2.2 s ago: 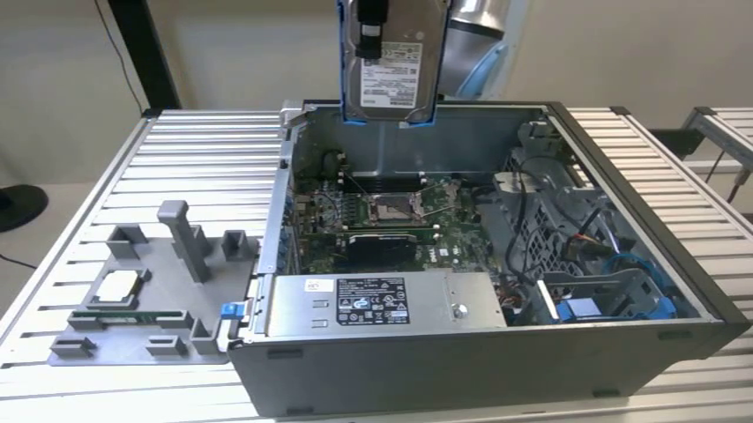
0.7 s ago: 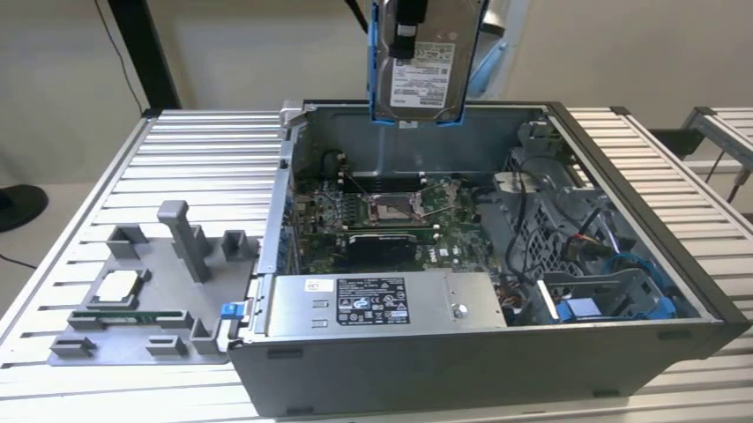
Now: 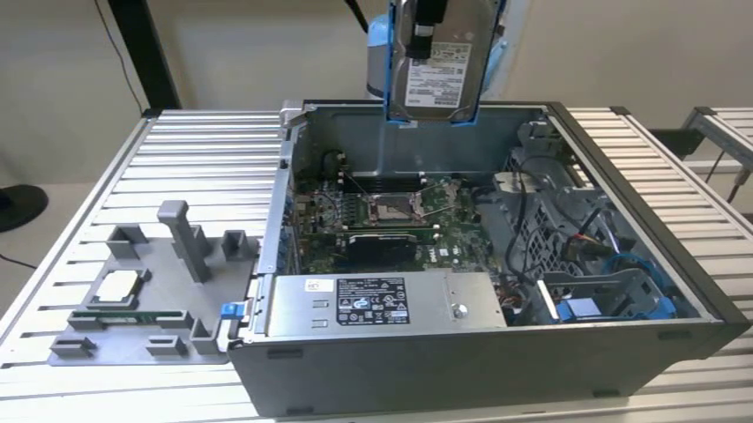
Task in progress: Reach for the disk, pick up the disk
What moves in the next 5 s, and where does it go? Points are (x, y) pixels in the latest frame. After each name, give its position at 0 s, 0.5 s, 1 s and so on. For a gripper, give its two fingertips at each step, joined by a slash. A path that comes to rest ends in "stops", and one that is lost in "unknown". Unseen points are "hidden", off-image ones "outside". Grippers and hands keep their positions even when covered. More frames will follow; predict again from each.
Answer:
hard disk in blue caddy: (441, 52) (456, 52) (469, 52) (480, 52) (490, 51) (501, 51) (511, 51) (516, 51) (519, 51) stops
gripper: (424, 48)/(424, 48) (436, 48)/(436, 48) (450, 48)/(450, 48) (462, 48)/(462, 48) (473, 48)/(473, 48) (484, 48)/(484, 48) (493, 48)/(493, 48) (497, 47)/(497, 47) stops

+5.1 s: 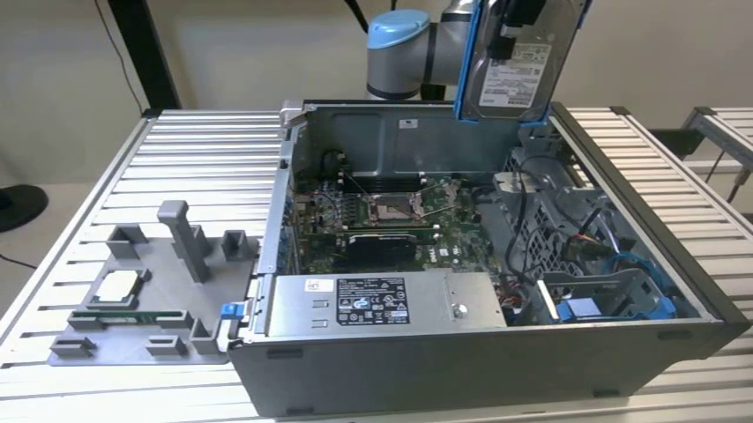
hard disk in blue caddy: (522, 51) (525, 53) (528, 56) (531, 60) (534, 63) (536, 65) (537, 66) (538, 67) (540, 69) (542, 72) (547, 74)
gripper: (502, 48)/(502, 48) (504, 50)/(504, 50) (506, 54)/(506, 54) (509, 57)/(509, 57) (513, 60)/(513, 60) (515, 62)/(515, 62) (517, 63)/(517, 63) (518, 65)/(518, 65) (520, 66)/(520, 66) (522, 68)/(522, 68) (525, 71)/(525, 71)

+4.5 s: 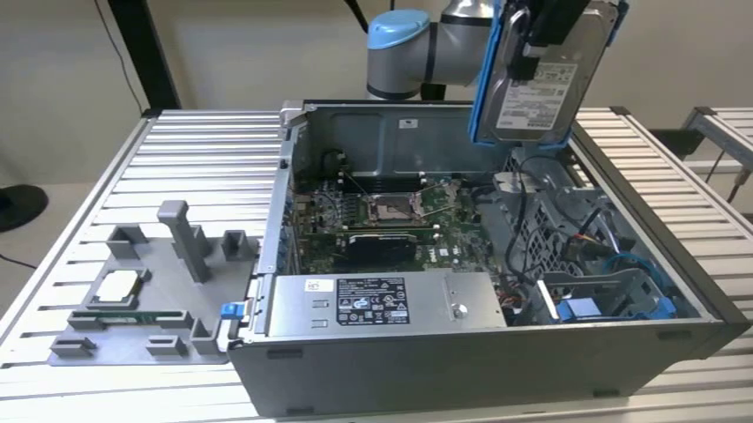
hard disk in blue caddy: (542, 72) (547, 74) (553, 76) (561, 79) (569, 81) (577, 84) (586, 88) (595, 93) (604, 100) (615, 109) (625, 116)
gripper: (522, 68)/(522, 68) (525, 71)/(525, 71) (530, 74)/(530, 74) (538, 77)/(538, 77) (547, 80)/(547, 80) (555, 84)/(555, 84) (564, 87)/(564, 87) (573, 95)/(573, 95) (581, 105)/(581, 105) (589, 113)/(589, 113) (597, 122)/(597, 122)

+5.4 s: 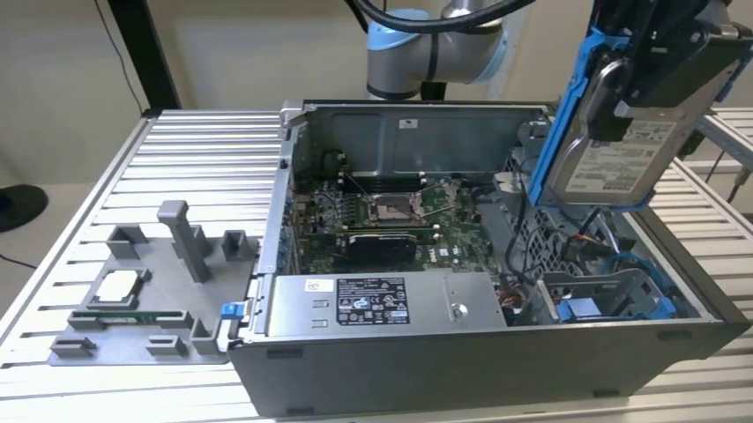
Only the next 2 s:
hard disk in blue caddy: (631, 121) (642, 130) (654, 139) (664, 147) (672, 154)
gripper: (606, 129)/(606, 129) (619, 137)/(619, 137) (630, 147)/(630, 147) (641, 159)/(641, 159) (645, 163)/(645, 163)

